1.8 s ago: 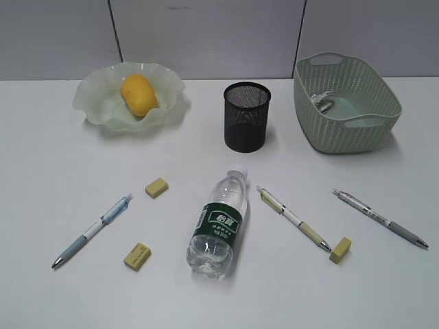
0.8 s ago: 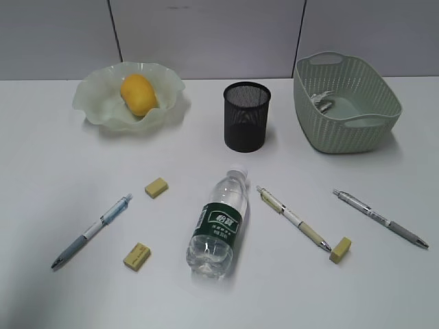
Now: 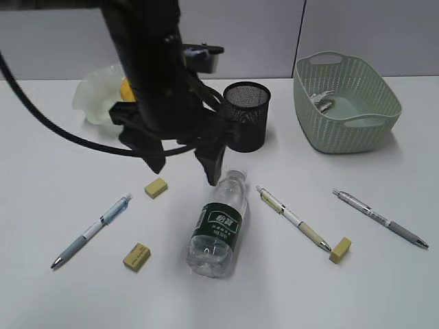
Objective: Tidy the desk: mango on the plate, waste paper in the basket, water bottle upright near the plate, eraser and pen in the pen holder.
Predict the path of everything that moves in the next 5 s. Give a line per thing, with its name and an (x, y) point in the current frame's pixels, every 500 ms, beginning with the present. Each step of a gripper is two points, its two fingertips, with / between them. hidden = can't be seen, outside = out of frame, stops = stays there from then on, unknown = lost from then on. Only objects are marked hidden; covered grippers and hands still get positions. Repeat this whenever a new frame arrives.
clear water bottle with green label: (219, 223) (219, 223) (219, 223) (218, 222) (217, 198) (168, 163) (89, 128) (50, 80) (57, 101) (69, 116) (84, 118)
robot's left gripper: (164, 167)/(213, 178) (189, 201)/(235, 213) (203, 209)/(246, 221) (206, 222)/(241, 233) (210, 209)/(240, 218) (165, 175)/(200, 181) (69, 124)/(104, 123) (46, 81)/(77, 81) (52, 92)/(81, 98) (69, 113)/(95, 119) (88, 115)/(112, 122)

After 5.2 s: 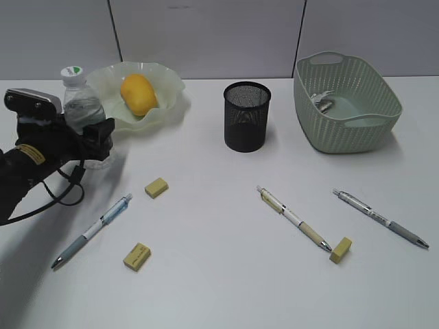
robot's left gripper: (88, 116)/(112, 123) (80, 118)/(112, 125) (74, 129)/(107, 136) (48, 101)/(84, 109) outside/(27, 65) outside outside outside outside stops

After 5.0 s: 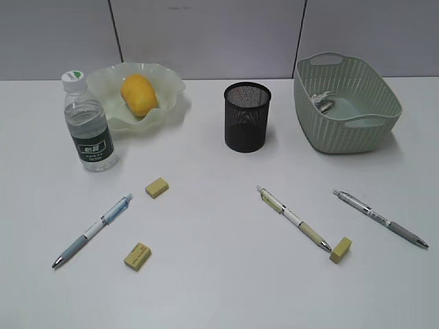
robot's right gripper: outside outside outside outside outside outside outside outside (433, 189)/outside (376, 193)/(403, 178) (379, 216)/(400, 200)

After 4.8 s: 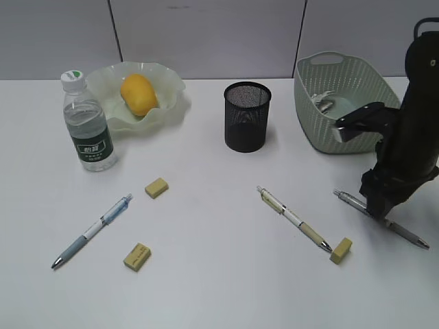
gray and white pen: (381, 219) (381, 219) (381, 219) (381, 219) (381, 219) (385, 224) (381, 220) (342, 202) (297, 97) (284, 22) (269, 18)
robot's right gripper: (377, 214)/(399, 198) (378, 219)/(397, 203) (369, 216)/(387, 201) (367, 218)/(384, 204) (366, 225)/(382, 211) (380, 224)/(384, 220) (381, 223)/(386, 219) (337, 203)/(343, 199) (289, 97)/(296, 95) (282, 11)/(290, 10) (269, 22)/(276, 21)

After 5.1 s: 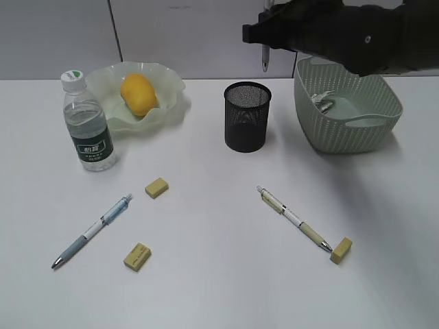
gray and white pen: (267, 19) (252, 38) (249, 62) (242, 102) (240, 112) stops
robot's right gripper: (265, 23)/(272, 22) (249, 41)/(255, 40) (247, 62)/(253, 61) (243, 83)/(259, 80) (247, 69)/(268, 65) (267, 71)/(292, 67) (364, 66)/(393, 67) (426, 65)/outside outside outside outside

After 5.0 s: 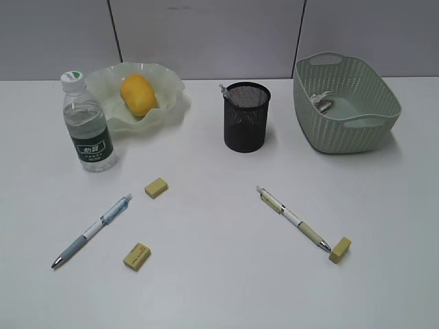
robot's left gripper: outside outside outside outside outside outside outside outside outside (87, 196)/(107, 212) (112, 201)/(126, 213)

